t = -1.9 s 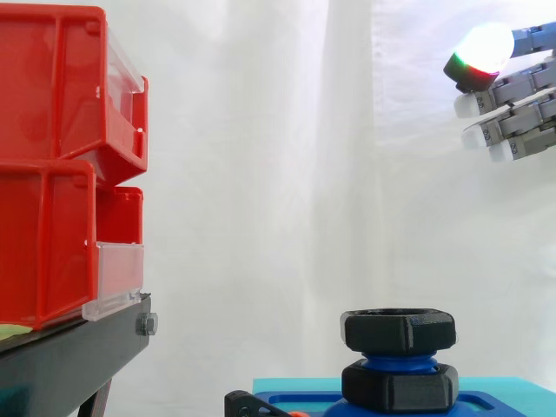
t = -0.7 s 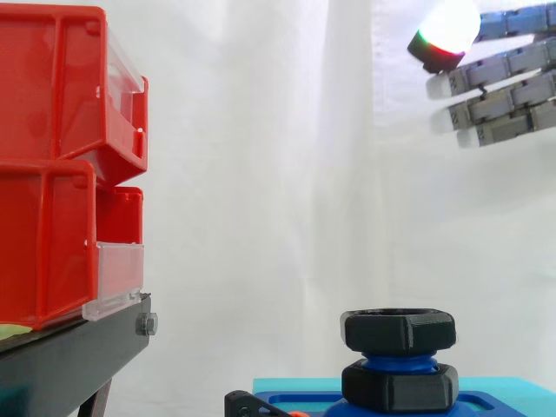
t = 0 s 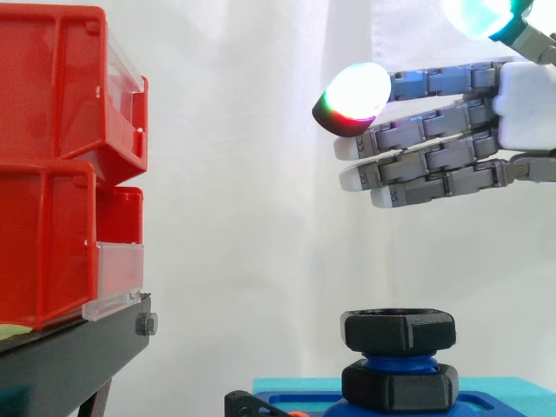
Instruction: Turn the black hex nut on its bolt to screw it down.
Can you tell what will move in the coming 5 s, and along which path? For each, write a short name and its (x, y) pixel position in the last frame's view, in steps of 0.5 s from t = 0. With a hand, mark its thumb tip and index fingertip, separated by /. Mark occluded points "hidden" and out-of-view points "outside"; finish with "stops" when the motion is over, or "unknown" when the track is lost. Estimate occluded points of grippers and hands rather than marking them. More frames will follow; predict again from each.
five-fingered robot hand: (460, 10)/(345, 109) (431, 60)/(325, 167) (412, 89)/(306, 192) (388, 160)/(277, 248) (378, 176)/(255, 262) (385, 184)/(253, 271) (414, 207)/(275, 295) (427, 240)/(283, 321) (413, 272)/(277, 349) (395, 277)/(273, 344) (396, 274)/(309, 345)

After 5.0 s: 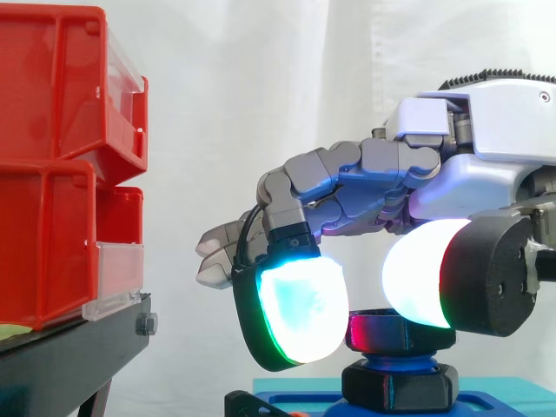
five-fingered robot hand: (396, 274)/(309, 345) (400, 275)/(314, 346) (407, 281)/(323, 347) (413, 286)/(331, 349) (415, 277)/(329, 347) (414, 249)/(325, 339) (414, 227)/(333, 329) (412, 217)/(328, 315) (397, 192)/(291, 288) (386, 182)/(271, 283) (381, 198)/(275, 307)

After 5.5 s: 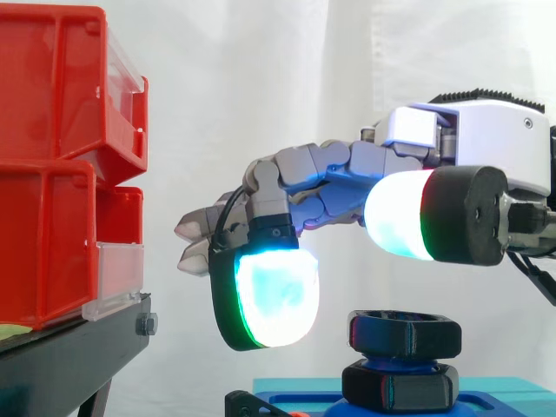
five-fingered robot hand: (377, 213)/(280, 332) (388, 233)/(298, 358) (396, 247)/(311, 377) (398, 248)/(316, 379) (399, 249)/(317, 372) (407, 251)/(317, 363) (414, 244)/(325, 344) (407, 197)/(311, 297) (409, 203)/(312, 312) (410, 209)/(312, 327) (416, 222)/(319, 344)

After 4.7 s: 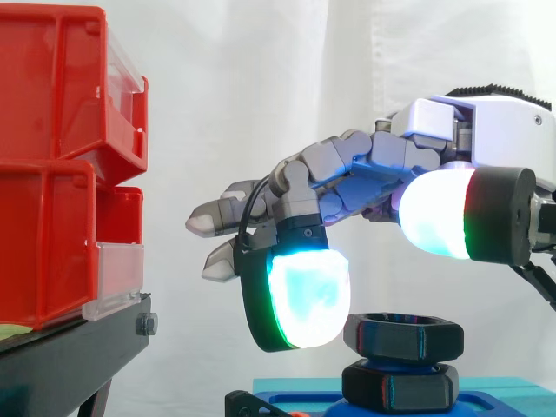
five-fingered robot hand: (411, 211)/(313, 333) (419, 229)/(323, 352) (426, 247)/(333, 367) (427, 258)/(340, 372) (422, 263)/(341, 374) (423, 268)/(337, 373) (420, 271)/(327, 365) (425, 274)/(329, 357) (435, 272)/(351, 349) (428, 236)/(341, 312) (418, 206)/(327, 284)

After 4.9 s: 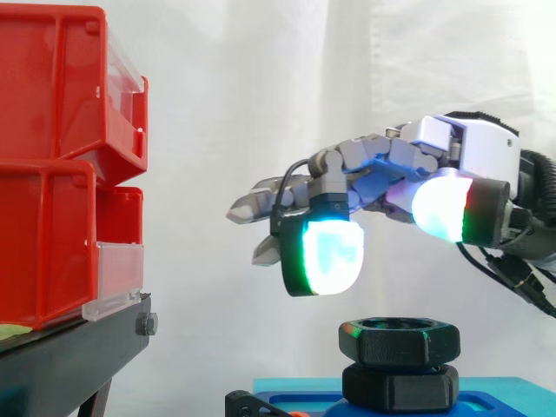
black hex nut: (400, 342) (400, 342) (400, 342) (400, 342) (400, 342) (401, 342) (402, 342) (404, 341) (408, 342) (415, 341) (400, 347)
five-fingered robot hand: (422, 207)/(333, 282) (400, 201)/(305, 290) (396, 223)/(301, 334) (406, 242)/(308, 352) (415, 260)/(315, 370) (421, 262)/(325, 370) (426, 264)/(334, 371) (436, 263)/(338, 367) (443, 259)/(331, 351) (454, 258)/(336, 339) (460, 236)/(369, 313)

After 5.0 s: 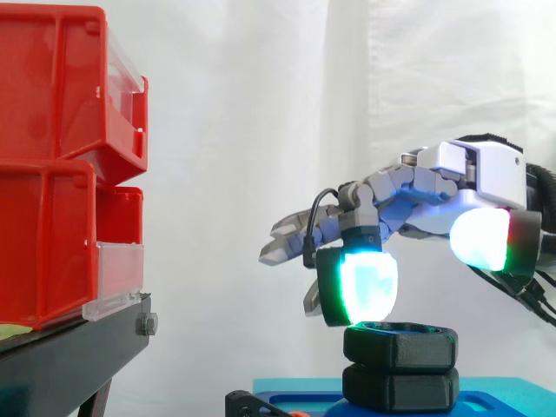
five-fingered robot hand: (460, 236)/(369, 313) (440, 179)/(354, 254) (414, 167)/(314, 249) (420, 197)/(318, 286) (425, 228)/(322, 324) (431, 262)/(324, 349) (424, 291)/(313, 354) (432, 323)/(305, 367) (465, 311)/(297, 370) (484, 299)/(298, 370) (484, 289)/(311, 366)

